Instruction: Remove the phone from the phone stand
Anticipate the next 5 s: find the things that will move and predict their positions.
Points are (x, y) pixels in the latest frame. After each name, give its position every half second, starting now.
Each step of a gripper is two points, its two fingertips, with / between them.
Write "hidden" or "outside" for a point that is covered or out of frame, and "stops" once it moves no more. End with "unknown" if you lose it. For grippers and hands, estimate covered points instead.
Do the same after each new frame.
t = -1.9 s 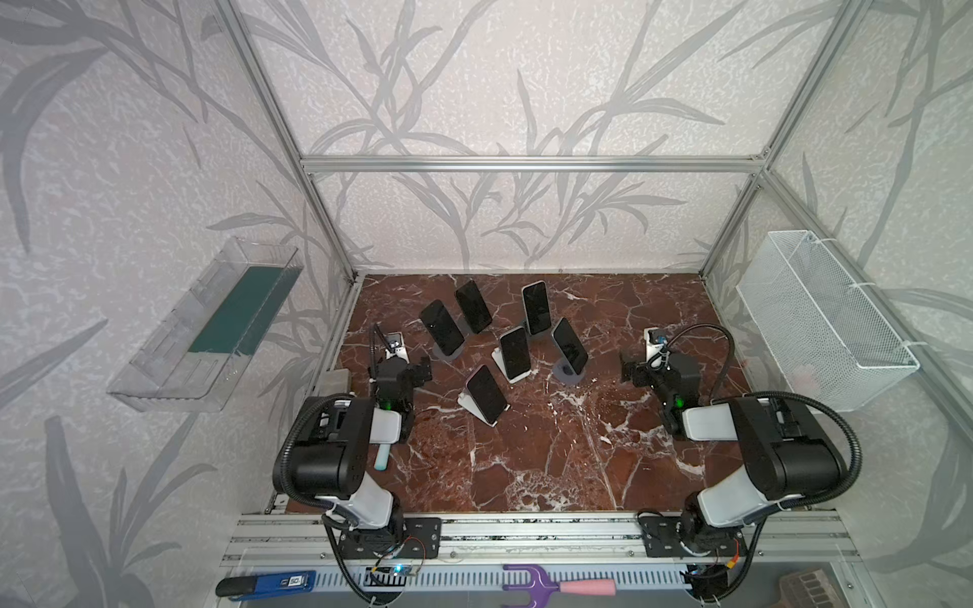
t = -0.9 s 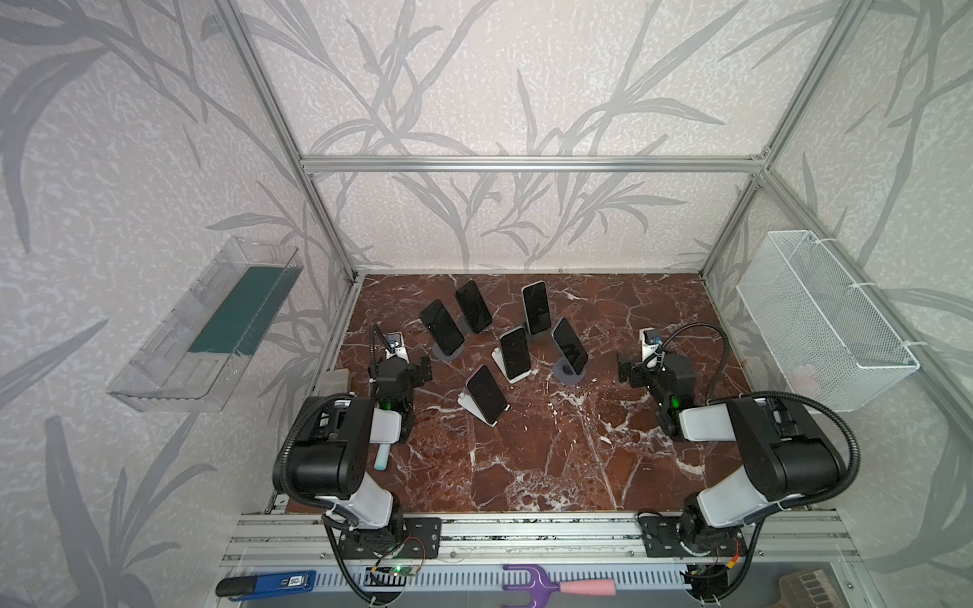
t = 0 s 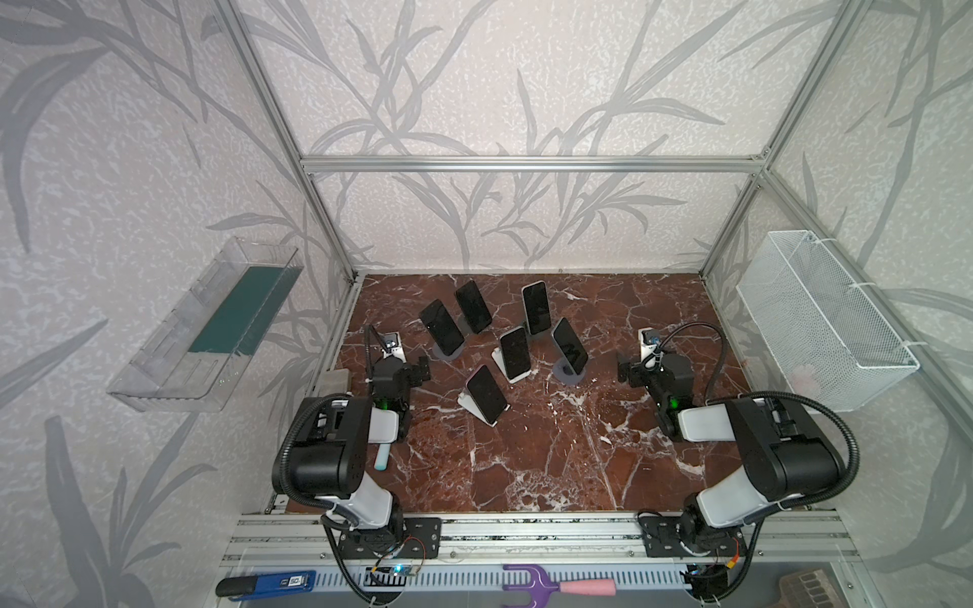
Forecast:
left gripper: (426, 354)/(420, 362) (426, 354)/(420, 362) (407, 308)/(411, 319) (409, 281)/(397, 292) (424, 271)/(403, 280) (425, 274)/(404, 283) stops
right gripper: (620, 374)/(619, 353) (622, 374)/(620, 353) (630, 371)/(631, 351) (643, 340)/(649, 317) (610, 338)/(610, 317) (548, 397)/(537, 379) (521, 410)/(510, 391) (504, 416)/(492, 397) (490, 417)/(476, 399) (479, 416)/(462, 398) (480, 416)/(463, 396)

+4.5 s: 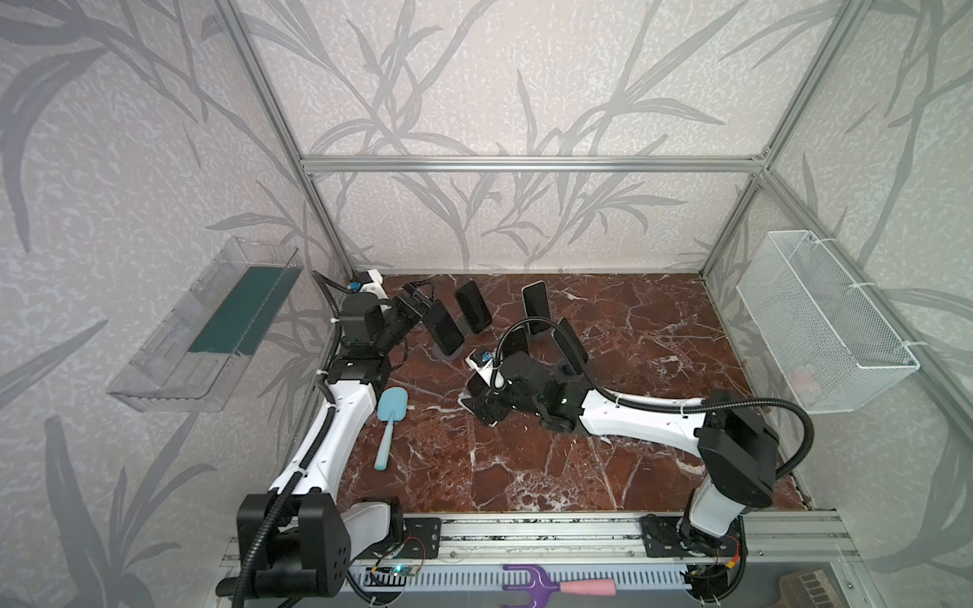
black smartphone: (486, 394) (486, 394) (486, 394) (486, 394) (487, 393) (488, 392) (497, 385) (521, 372) (586, 349) (625, 335) (635, 333)
left gripper: (432, 278)/(409, 284) (432, 277)/(409, 283) (433, 276)/(410, 282) (433, 275)/(411, 281) (435, 276)/(412, 281) (436, 277)/(413, 281) (442, 277)/(418, 283) (455, 280)/(431, 284) (469, 287)/(443, 287) (476, 290)/(450, 289) (476, 290)/(450, 289)
right gripper: (479, 416)/(462, 398) (480, 416)/(463, 396) (481, 415)/(463, 393) (482, 415)/(464, 391) (484, 413)/(467, 389) (486, 411)/(469, 388) (494, 402)/(477, 381) (516, 390)/(504, 369) (574, 360)/(583, 343) (610, 339)/(631, 328) (619, 329)/(643, 324)

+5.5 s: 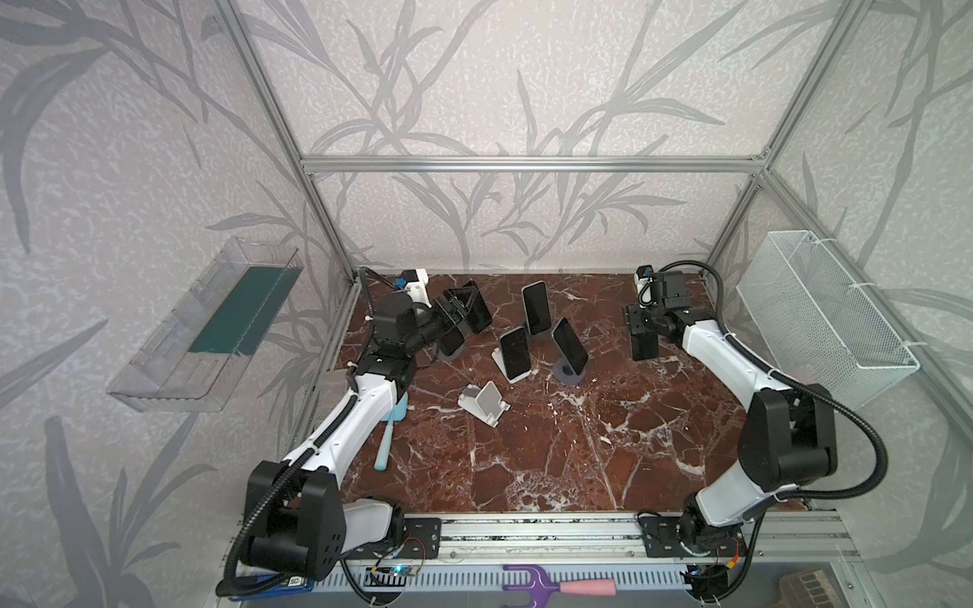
black smartphone: (642, 333) (628, 344) (628, 346) (630, 351) stops
left gripper: (476, 290)/(450, 289) (476, 290)/(450, 289) (476, 290)/(450, 289) (477, 290)/(451, 289) (483, 292)/(458, 290) (485, 293)/(461, 290) (485, 293)/(461, 290) (485, 293)/(461, 290) (485, 293)/(461, 290) (486, 294)/(462, 291) (495, 300)/(470, 296)
right gripper: (625, 321)/(649, 318) (613, 327)/(637, 324) (613, 327)/(638, 325) (613, 331)/(640, 330) (613, 338)/(641, 337) (612, 340)/(641, 338) (610, 336)/(639, 334) (611, 334)/(640, 333) (611, 334)/(641, 333) (611, 331)/(641, 330) (593, 342)/(601, 328)

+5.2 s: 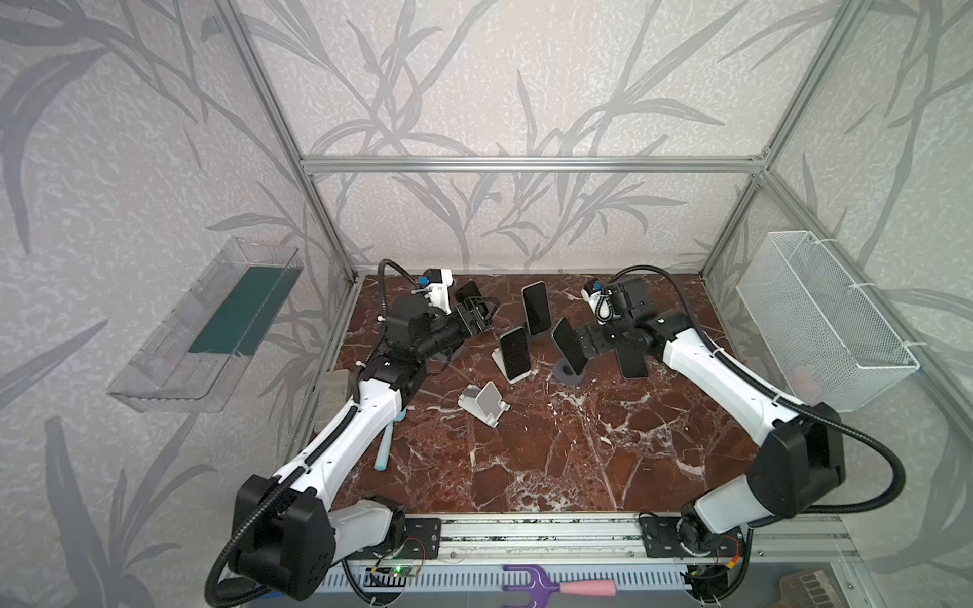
left gripper: (499, 302)/(474, 298) (479, 294)/(457, 296) (449, 283)/(426, 294) (444, 280)/(419, 291) (452, 279)/(426, 289) (457, 281)/(432, 289) (460, 282)/(435, 290) (465, 283)/(439, 290) stops
right gripper: (584, 348)/(581, 328) (575, 352)/(571, 331) (574, 354)/(566, 332) (581, 360)/(570, 337) (598, 365)/(588, 342) (611, 362)/(603, 340) (611, 367)/(603, 345) (611, 369)/(602, 348) (604, 368)/(595, 347) (589, 362)/(579, 344) (582, 355)/(571, 338)

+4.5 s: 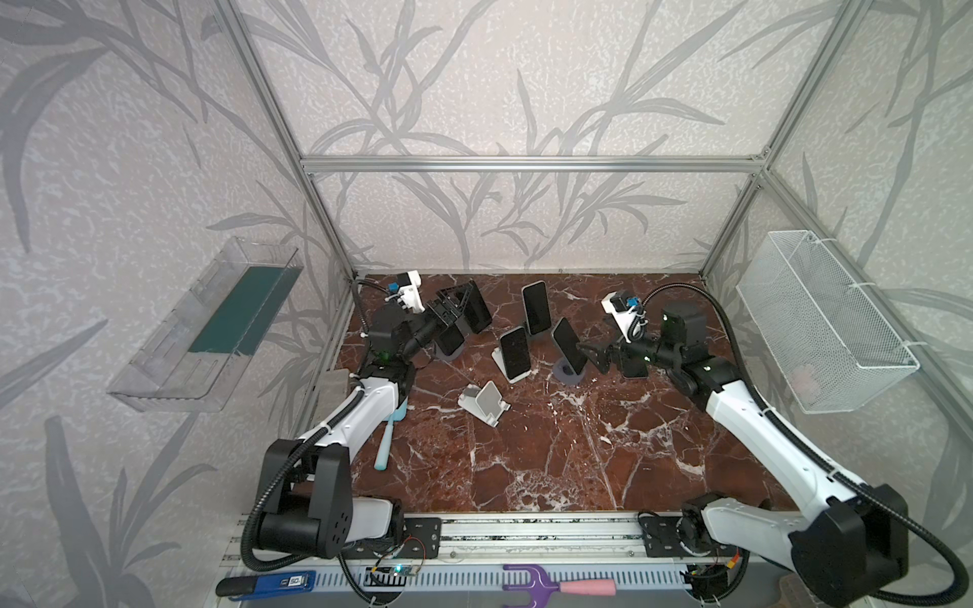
black smartphone: (570, 345) (570, 345) (570, 345) (570, 345) (570, 345) (570, 345) (570, 345) (570, 345) (572, 345) (575, 340) (589, 336)
right gripper: (588, 362)/(578, 344) (581, 355)/(571, 337) (575, 348)/(564, 331) (572, 349)/(561, 332) (570, 352)/(559, 335) (569, 354)/(556, 338) (567, 354)/(553, 339) (567, 354)/(555, 339) (569, 355)/(557, 340) (571, 351)/(559, 335) (583, 348)/(571, 332)

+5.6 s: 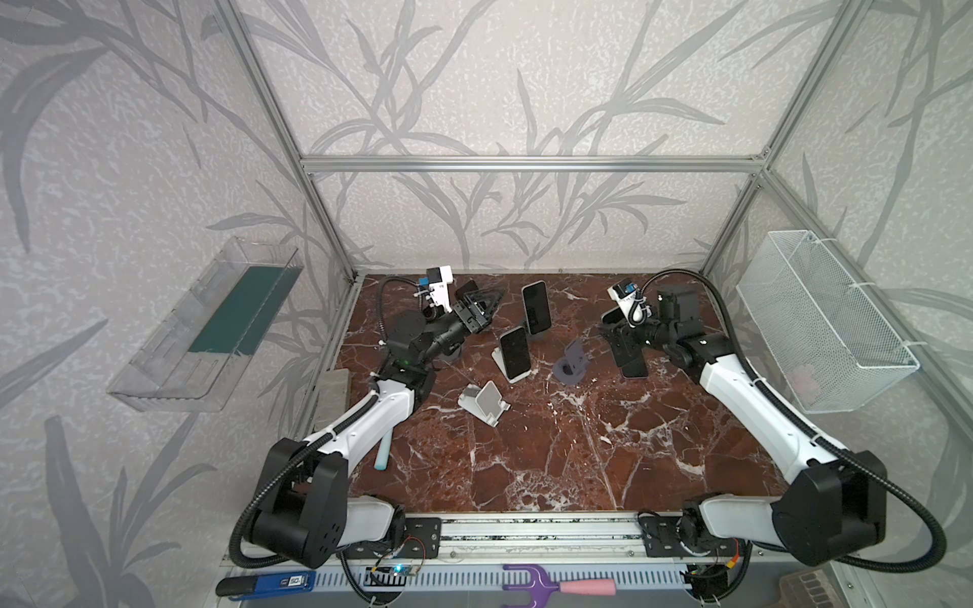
black smartphone: (619, 336) (648, 338) (662, 344) (664, 347) (666, 348) stops
left gripper: (503, 290)/(476, 293) (521, 299)/(494, 302) (521, 299)/(494, 302) (521, 299)/(494, 302) (517, 298)/(490, 301) (513, 296)/(486, 299) (509, 292)/(482, 295) (507, 290)/(480, 293) (504, 288)/(477, 292) (499, 285)/(472, 289) (496, 283)/(468, 287)
right gripper: (613, 345)/(604, 330) (637, 339)/(643, 327) (646, 335)/(669, 328) (646, 335)/(671, 330) stops

